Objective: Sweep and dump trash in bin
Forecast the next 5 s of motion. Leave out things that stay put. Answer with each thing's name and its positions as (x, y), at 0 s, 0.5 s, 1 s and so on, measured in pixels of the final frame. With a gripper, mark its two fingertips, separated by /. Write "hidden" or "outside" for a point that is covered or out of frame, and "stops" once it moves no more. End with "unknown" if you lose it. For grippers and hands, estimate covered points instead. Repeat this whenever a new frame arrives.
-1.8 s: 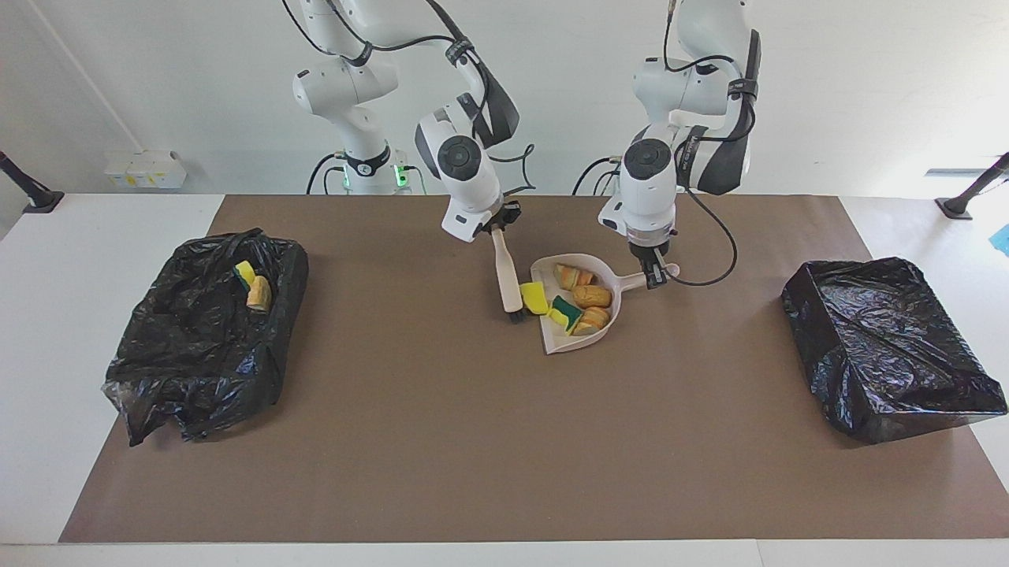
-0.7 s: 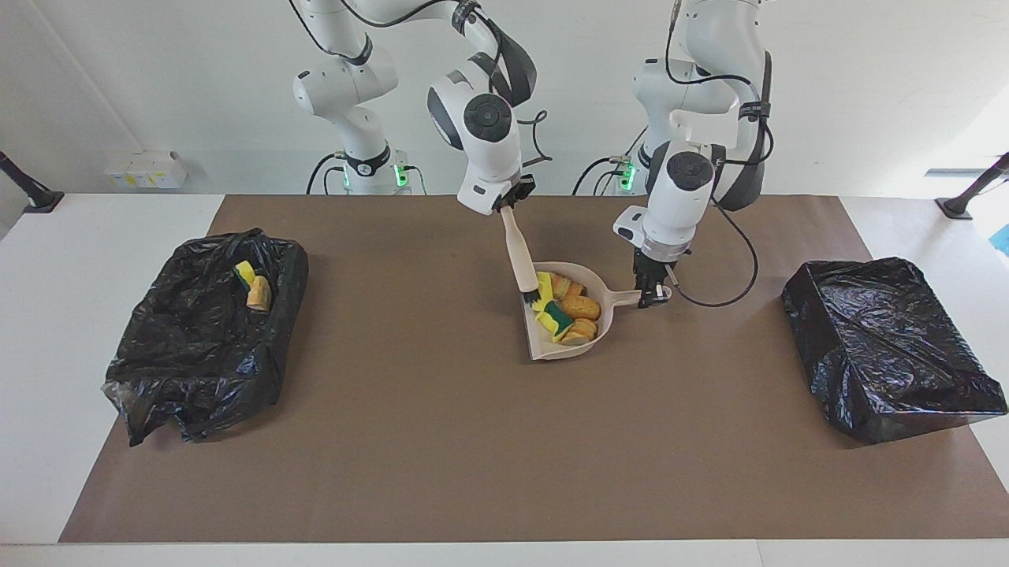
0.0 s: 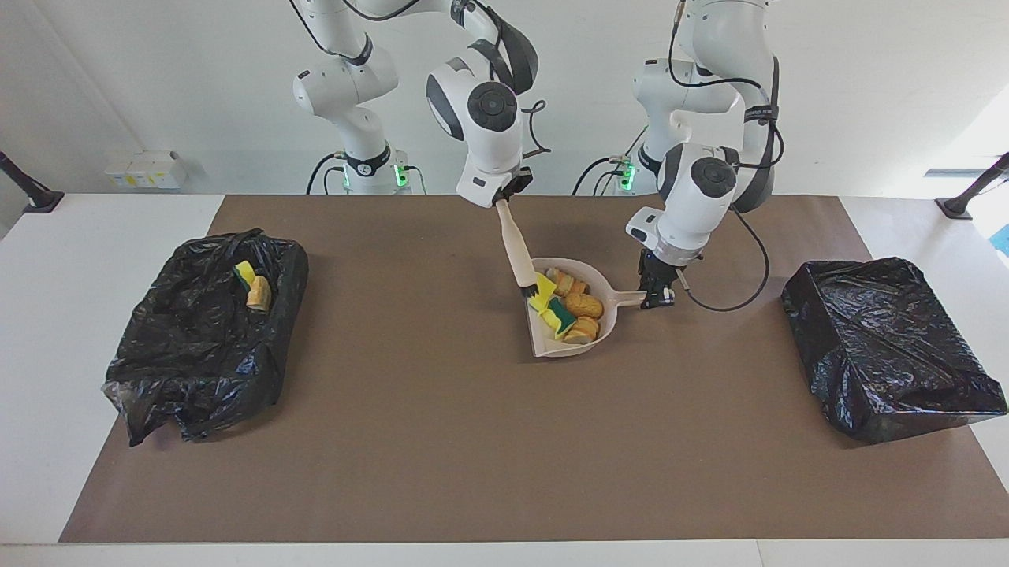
beige hand brush: (515, 247) (470, 246) (464, 242) (498, 242) (512, 250) stops
beige dustpan: (575, 306) (583, 306) (656, 305) (763, 300) (867, 261) (905, 285) (929, 304) (949, 311) (969, 288) (908, 296) (817, 322)
yellow sponge: (542, 291) (550, 290) (620, 288) (725, 283) (826, 243) (862, 269) (858, 297) (851, 310) (843, 301) stops
green and yellow sponge: (558, 317) (567, 315) (641, 318) (750, 314) (851, 272) (888, 298) (884, 331) (881, 352) (871, 360) stops
brown oval bread roll: (583, 306) (593, 304) (666, 301) (774, 294) (876, 257) (919, 282) (909, 307) (895, 322) (882, 323) stops
striped croissant: (568, 283) (575, 282) (644, 278) (747, 270) (848, 237) (889, 260) (898, 282) (897, 297) (892, 307) stops
bread chunk: (582, 329) (592, 331) (668, 331) (780, 325) (882, 286) (924, 312) (922, 337) (914, 353) (896, 354) stops
robot's left gripper: (640, 297)/(644, 309) (653, 296)/(657, 308) (725, 290)/(732, 304) (836, 275)/(845, 288) (940, 240)/(950, 253) (996, 260)/(1007, 273) outside outside outside outside (918, 280)/(928, 295)
robot's right gripper: (488, 197)/(499, 194) (456, 195)/(468, 193) (455, 193)/(467, 192) (495, 199)/(506, 199) (507, 214)/(518, 214) (508, 217)/(519, 216) (503, 219)/(524, 219) (481, 239)/(520, 239) (424, 276)/(468, 278) (343, 289)/(392, 294) (272, 255)/(324, 263)

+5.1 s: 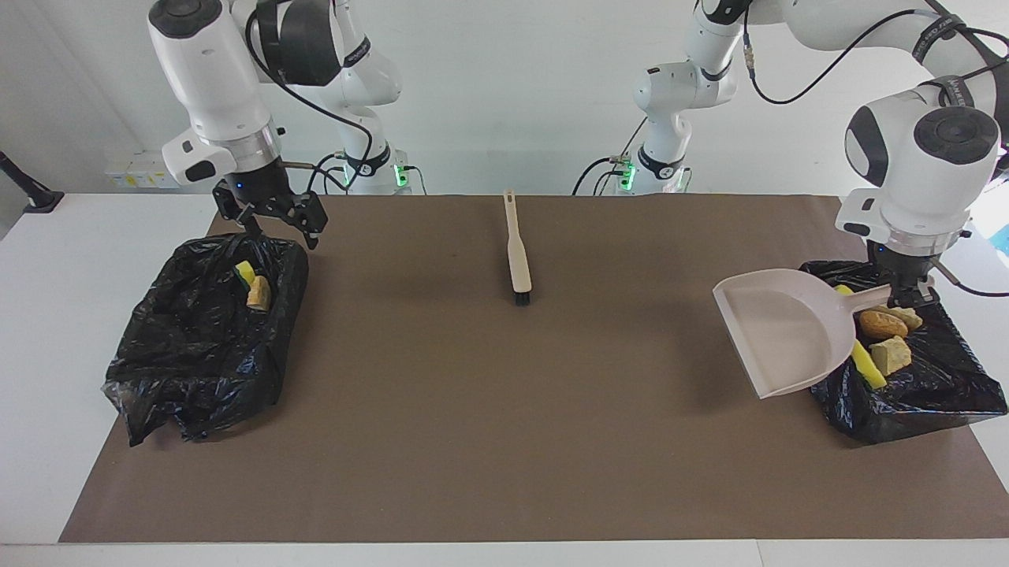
beige dustpan: (790, 329) (714, 365) (642, 382) (587, 387) (554, 383) (538, 381) stops
robot's left gripper: (887, 288)/(898, 302) (781, 301)/(796, 312) (666, 305)/(681, 311) (579, 310)/(595, 313) (540, 307)/(554, 307) (517, 313)/(536, 313) (556, 312)/(600, 309) (664, 320)/(711, 320) (745, 263)/(796, 267) (767, 216)/(821, 220) (763, 205)/(816, 209)
robot's right gripper: (260, 240)/(313, 248) (232, 204)/(286, 213) (236, 203)/(289, 211) (234, 199)/(288, 205) stops

